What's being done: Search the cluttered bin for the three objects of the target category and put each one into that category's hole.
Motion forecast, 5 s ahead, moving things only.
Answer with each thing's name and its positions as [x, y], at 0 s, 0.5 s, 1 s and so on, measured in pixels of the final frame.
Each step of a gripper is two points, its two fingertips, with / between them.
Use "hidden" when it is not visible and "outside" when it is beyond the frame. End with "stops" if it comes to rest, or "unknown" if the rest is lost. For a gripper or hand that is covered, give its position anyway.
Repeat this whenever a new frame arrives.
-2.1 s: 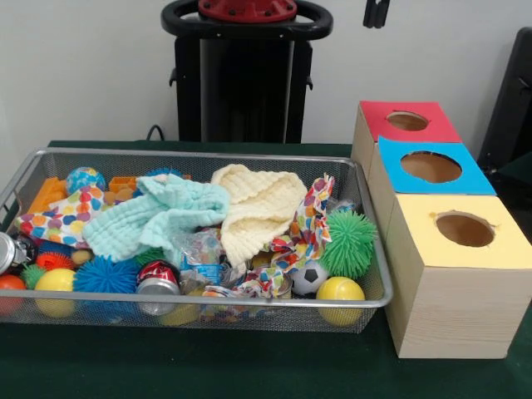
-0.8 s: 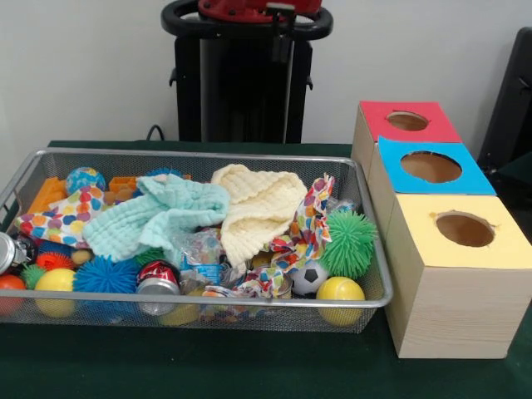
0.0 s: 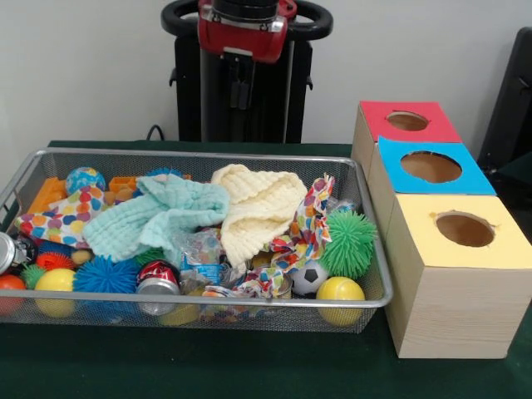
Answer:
gripper: [234, 106]/[244, 108] [212, 113]/[223, 115] [180, 131]/[191, 132] [173, 150]/[185, 151] [197, 158]/[210, 159] [245, 162]/[257, 162] [265, 163]/[278, 163] [272, 163]/[284, 163] [272, 163]/[285, 163] [275, 163]/[288, 163] [276, 163]/[295, 163]

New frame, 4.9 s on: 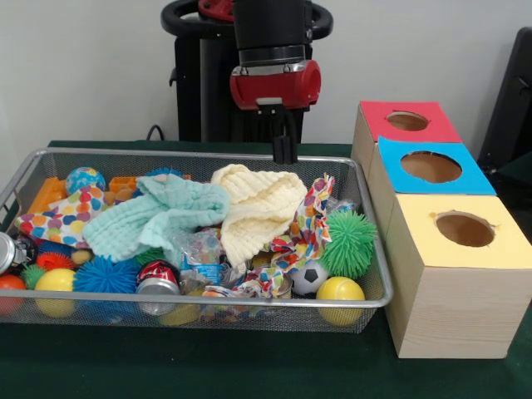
gripper: [278, 163]/[292, 163] [268, 162]/[308, 163] [271, 162]/[312, 163] [279, 162]/[320, 163] [273, 168]/[315, 169] [273, 187]/[316, 189] [260, 211]/[301, 216] [264, 231]/[302, 238] [263, 236]/[300, 245] [260, 238]/[298, 246] [255, 239]/[293, 247]

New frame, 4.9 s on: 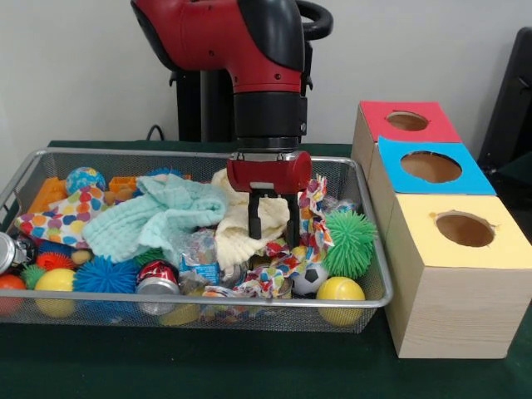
gripper: [255, 239]/[293, 247] [257, 239]/[296, 245] [267, 234]/[309, 235] [292, 219]/[334, 217] [316, 201]/[357, 199] [335, 188]/[375, 188] [334, 181]/[373, 183] [319, 172]/[357, 177] [295, 167]/[334, 175] [270, 178]/[309, 187] [247, 209]/[286, 217]

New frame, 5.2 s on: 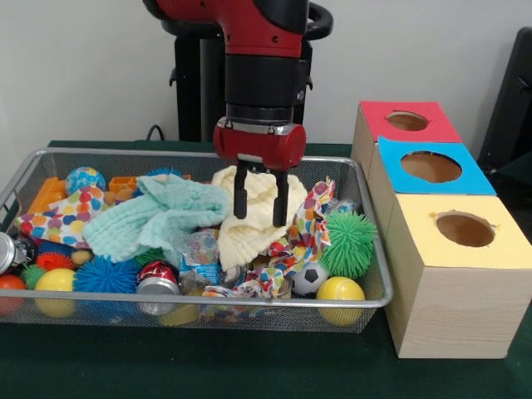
polka-dot paper: [303, 230] [303, 230] [305, 232] [305, 229] [305, 227] [306, 227] [305, 227] [304, 220] [300, 200] [305, 188] [311, 173]
cream cloth: [256, 212] [256, 212] [256, 212] [257, 211] [258, 211] [258, 211] [258, 211] [256, 211] [252, 210] [250, 206] [255, 200]
gripper: [240, 218]/[279, 226] [272, 229]/[311, 234] [295, 225]/[336, 229] [314, 210]/[353, 214] [324, 203]/[355, 207] [337, 198]/[352, 200] [333, 195]/[344, 196] [326, 172]/[337, 173] [326, 142]/[338, 142] [338, 114]/[351, 115] [357, 92]/[371, 92]

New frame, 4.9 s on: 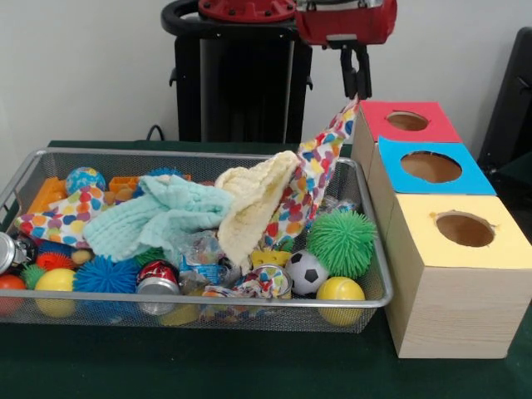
polka-dot paper: [308, 179] [329, 156] [368, 159] [388, 145] [421, 128] [444, 112] [460, 95] [464, 85] [495, 80] [515, 96] [513, 91]
cream cloth: [253, 201] [264, 200] [277, 215] [278, 218] stops
gripper: [352, 98]/[365, 98] [383, 69]/[397, 70] [419, 43]/[435, 44] [436, 19]/[453, 20] [449, 0]/[465, 0] outside outside outside outside outside outside

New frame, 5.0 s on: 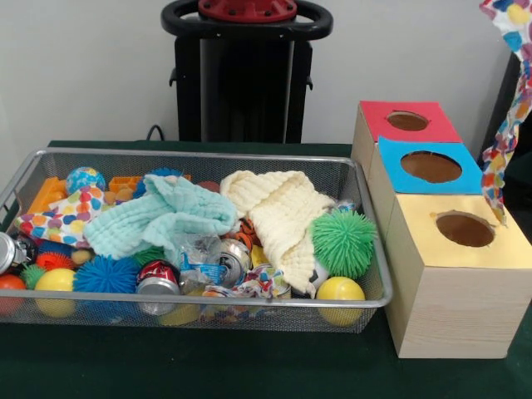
polka-dot paper: [513, 91] [494, 108] [501, 131] [504, 167] [491, 191] [487, 198] [486, 207] [482, 223] [475, 230] [462, 234] [431, 219]
gripper: outside outside outside [504, 57]/[520, 60] [468, 99]/[484, 102] [450, 116]/[465, 119] [437, 136]/[452, 139] [420, 173]/[434, 176] [402, 191]/[415, 195] [381, 208]/[394, 211] [356, 230]/[368, 234]

